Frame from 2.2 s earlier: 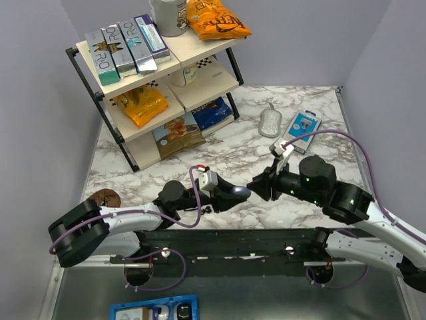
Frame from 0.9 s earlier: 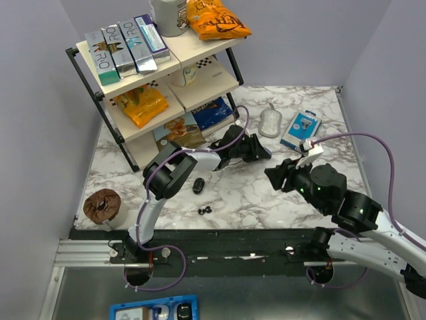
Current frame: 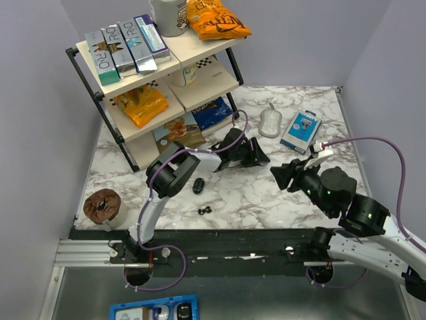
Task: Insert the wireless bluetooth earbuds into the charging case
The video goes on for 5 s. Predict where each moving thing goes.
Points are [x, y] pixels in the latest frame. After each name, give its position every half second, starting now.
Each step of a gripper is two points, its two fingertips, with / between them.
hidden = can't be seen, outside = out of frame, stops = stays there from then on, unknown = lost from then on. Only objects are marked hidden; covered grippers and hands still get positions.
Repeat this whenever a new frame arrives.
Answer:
lavender earbud charging case: [262, 161] [255, 163] [251, 163] [250, 163] [250, 163] [250, 163] [250, 163] [250, 163] [250, 163] [250, 163] hidden
black earbud charging case: [198, 186] [198, 186] [198, 186] [198, 186] [198, 186] [198, 186] [198, 186] [199, 186] [200, 186] [209, 185] [209, 184]
robot's left gripper: [261, 162]/[269, 160] [252, 166]/[261, 162] [240, 166]/[251, 163] [211, 166]/[226, 166] [186, 186]/[208, 187] [186, 183]/[207, 183] [187, 185]/[207, 186] [192, 186]/[206, 187] [197, 186]/[207, 186] [204, 183]/[221, 178] [194, 173]/[214, 170]
robot's right gripper: [271, 167]/[281, 164] [271, 167]/[282, 164] [270, 167]/[280, 164] [265, 169]/[280, 165] [253, 176]/[268, 172] [245, 180]/[259, 175] [245, 182]/[259, 177] [246, 181]/[260, 176] [247, 180]/[261, 175] [249, 177]/[263, 173] [251, 179]/[265, 175]

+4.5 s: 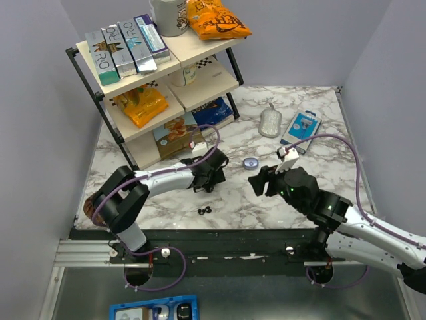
black earbud charging case: [209, 185] [209, 184] [210, 184] [210, 184] [210, 184] [212, 184] [217, 186] [220, 187] [222, 188] [222, 188] hidden
robot's left gripper: [204, 183]/[221, 178] [195, 175]/[215, 172] [170, 177]/[191, 177] [162, 176]/[185, 174] [160, 177]/[183, 175] [162, 179]/[185, 176] [166, 181]/[188, 178] [169, 182]/[191, 179] [170, 182]/[193, 181] [204, 177]/[222, 189] [212, 183]/[225, 199]
robot's right gripper: [249, 177]/[263, 173] [251, 179]/[265, 175] [227, 181]/[243, 178] [201, 178]/[219, 176] [200, 181]/[216, 180] [206, 185]/[218, 184] [216, 190]/[224, 185] [216, 195]/[228, 183] [221, 185]/[238, 173] [245, 170]/[265, 163] [248, 174]/[268, 168]

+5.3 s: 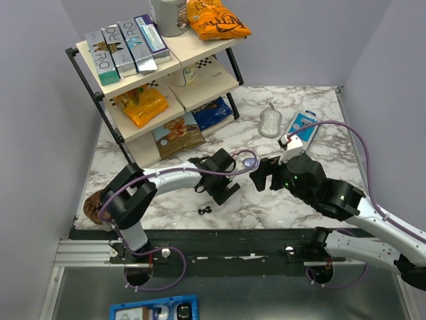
black earbud charging case: hidden [222, 188] [222, 188] [222, 188] [223, 187] [225, 187] [228, 190] [229, 193] stops
robot's left gripper: [212, 186]/[224, 202] [215, 183]/[229, 198] [216, 184]/[227, 196] [217, 184]/[228, 195] [215, 181]/[227, 191] [219, 180]/[231, 191] [226, 184]/[236, 199] [229, 187]/[239, 203] stops
robot's right gripper: [251, 173]/[270, 167] [251, 174]/[271, 169] [252, 175]/[271, 170] [253, 176]/[272, 170] [255, 174]/[274, 169] [252, 176]/[271, 171] [241, 186]/[259, 178] [230, 194]/[246, 184] [228, 194]/[243, 184] [229, 193]/[245, 183] [232, 190]/[248, 180]

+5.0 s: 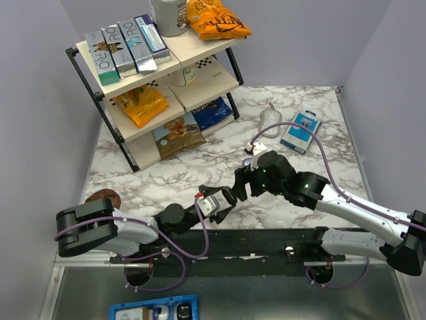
robot's right gripper: [232, 189]/[249, 180] [228, 196]/[243, 186] [229, 196]/[244, 186] [231, 194]/[247, 184] [229, 196]/[244, 186] [227, 199]/[237, 192] [227, 197]/[231, 194] stops

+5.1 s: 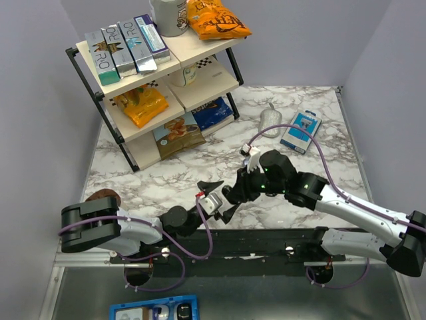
black earbud charging case: [230, 195] [233, 180] [238, 169] [233, 184] [232, 195] stops
robot's left gripper: [225, 181]/[241, 200] [221, 175]/[241, 187] [214, 182]/[232, 194] [220, 187]/[237, 204] [227, 183]/[242, 201] [230, 183]/[244, 202] stops
robot's right gripper: [228, 196]/[231, 193] [231, 179]/[235, 177] [236, 170]/[240, 168] [231, 187]/[235, 185] [229, 195]/[233, 193] stops

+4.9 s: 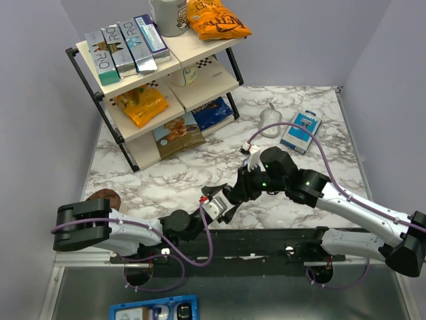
black earbud charging case: [230, 195] [231, 196] [231, 197] [230, 197] [229, 198] [229, 198] [229, 198] [229, 198] [230, 198] [233, 195] [245, 185]
robot's right gripper: [229, 196]/[232, 193] [227, 197]/[234, 192] [226, 195]/[237, 187] [229, 194]/[241, 187] [230, 193]/[242, 185] [233, 192]/[245, 185] [230, 194]/[239, 188] [231, 193]/[234, 191] [232, 193]/[232, 193] [235, 192]/[236, 191] [247, 181]/[247, 181]

